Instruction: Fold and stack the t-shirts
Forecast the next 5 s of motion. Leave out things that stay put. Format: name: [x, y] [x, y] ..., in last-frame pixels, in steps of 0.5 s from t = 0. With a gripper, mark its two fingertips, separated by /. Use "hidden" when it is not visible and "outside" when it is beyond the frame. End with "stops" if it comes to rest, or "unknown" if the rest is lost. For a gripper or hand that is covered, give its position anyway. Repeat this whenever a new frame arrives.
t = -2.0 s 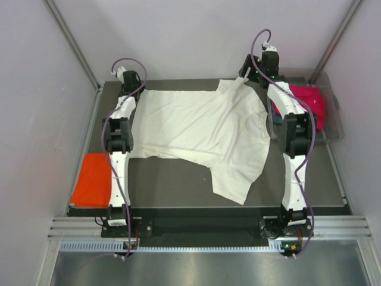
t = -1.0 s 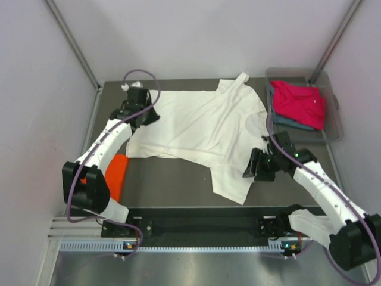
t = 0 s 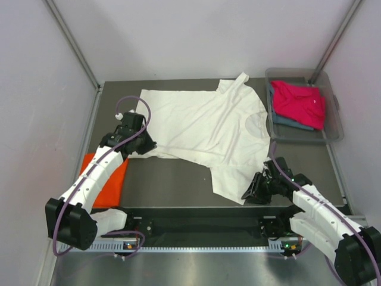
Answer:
robot's left gripper: [155, 147]/[155, 146] [154, 147]/[154, 147] [149, 146]/[150, 146] [142, 148]/[143, 147] [134, 149]/[137, 144] [130, 149]/[134, 141] [134, 147]/[137, 139] [134, 144]/[138, 137] [135, 140]/[135, 140] [126, 146]/[126, 146] [121, 162]/[121, 162]
robot's right gripper: [243, 198]/[247, 200] [239, 199]/[242, 201] [251, 192]/[251, 192] [265, 183]/[265, 183] [262, 184]/[262, 184] [261, 183]/[261, 183] [261, 183]/[261, 183] [261, 184]/[261, 184] [262, 183]/[262, 183] [269, 176]/[269, 176] [264, 192]/[264, 192]

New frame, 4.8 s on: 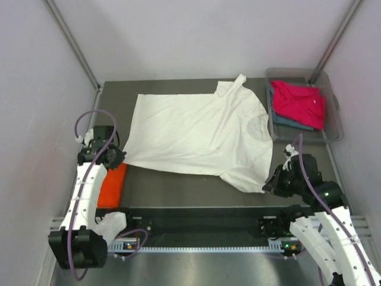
white t-shirt: [204, 135] [203, 137] [202, 136] [202, 133] [202, 130] [202, 127] [203, 125] [204, 123] [203, 123] stops
robot's left gripper: [121, 161]/[121, 161] [122, 162]/[122, 162] [127, 156]/[127, 156] [128, 151]/[128, 151] [128, 147]/[128, 147] [128, 142]/[128, 142] [131, 134]/[131, 134] [132, 129]/[132, 129] [128, 131]/[128, 131] [127, 131]/[127, 131] [130, 134]/[130, 134]
robot's right gripper: [265, 188]/[265, 188] [262, 192]/[262, 192] [263, 163]/[263, 163] [259, 144]/[259, 144] [256, 135]/[256, 135] [255, 128]/[255, 128] [257, 122]/[257, 122] [261, 121]/[261, 121] [258, 122]/[258, 122] [257, 119]/[257, 119] [258, 117]/[258, 117]

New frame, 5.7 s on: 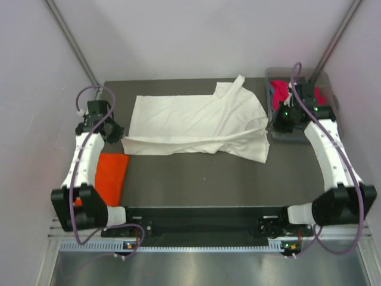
white t-shirt: [201, 122] [201, 136] [199, 140] [198, 137] [197, 134] stops
robot's left gripper: [123, 136]/[123, 136] [115, 170]/[115, 170] [118, 173]/[118, 173] [122, 163]/[122, 163] [124, 154]/[124, 154] [126, 152]/[126, 152] [126, 152]/[126, 152] [113, 152]/[126, 139] [116, 170]/[125, 159] [118, 172]/[126, 163] [122, 168]/[122, 168]
robot's right gripper: [268, 129]/[268, 129] [271, 185]/[271, 185] [268, 186]/[268, 186] [264, 149]/[264, 149] [259, 135]/[259, 135] [258, 134]/[258, 134] [256, 133]/[256, 133] [255, 132]/[273, 137] [261, 164]/[272, 168] [259, 164]/[271, 168] [262, 164]/[267, 166]

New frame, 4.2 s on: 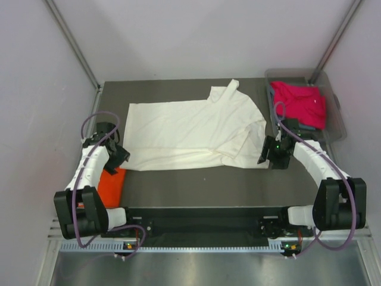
robot's left gripper: [117, 172]/[126, 162] [119, 170]/[124, 164] [122, 167]/[122, 167] [118, 172]/[124, 166] [121, 147]/[126, 142] [132, 151]/[135, 148] [131, 151]/[134, 148] [131, 150]/[134, 149] [132, 150]/[132, 150] stops
robot's right gripper: [260, 163]/[272, 167] [259, 164]/[270, 168] [267, 164]/[267, 164] [269, 164]/[283, 169] [243, 141]/[252, 142] [243, 140]/[251, 143] [243, 140]/[252, 143] [241, 142]/[252, 146] [242, 146]/[250, 149] [241, 144]/[250, 147] [241, 142]/[247, 145]

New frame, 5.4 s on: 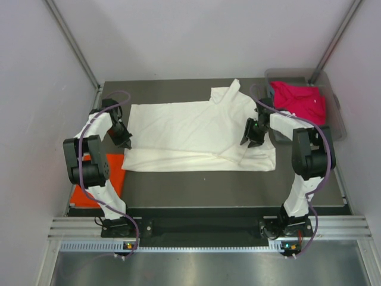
robot's left gripper: [130, 148]/[130, 148] [129, 149]/[129, 149] [127, 148]/[127, 148] [128, 147]/[128, 147] [129, 147]/[129, 147] [129, 146]/[129, 146] [130, 145]/[130, 145] [125, 143]/[130, 141] [130, 150]/[134, 147] [123, 164]/[131, 158] [123, 169]/[129, 164]
robot's right gripper: [242, 144]/[248, 146] [245, 143]/[245, 143] [244, 130]/[244, 130] [245, 130]/[245, 130] [246, 129]/[246, 129] [245, 130]/[245, 130] [247, 130]/[247, 130] [245, 126]/[250, 127] [254, 155]/[266, 158] [265, 160]/[276, 163] [264, 160]/[272, 162]

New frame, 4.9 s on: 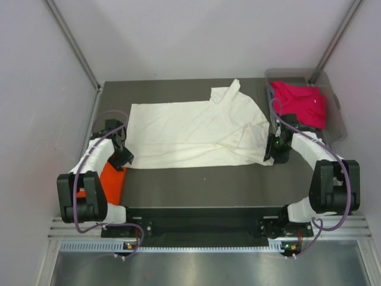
robot's left gripper: [123, 170]/[130, 164] [123, 170]/[129, 164] [122, 171]/[127, 167] [126, 159]/[130, 155] [158, 159]/[161, 158] [164, 154]/[167, 153] [166, 155]/[168, 154] [167, 152]/[169, 151] stops
robot's right gripper: [265, 160]/[273, 162] [266, 161]/[272, 162] [273, 163]/[275, 163] [265, 151]/[275, 152] [261, 154]/[263, 154] [237, 141]/[248, 144] [231, 147]/[236, 150] [233, 148]/[237, 151] [234, 149]/[236, 151] [229, 133]/[229, 133] [223, 127]/[233, 130]

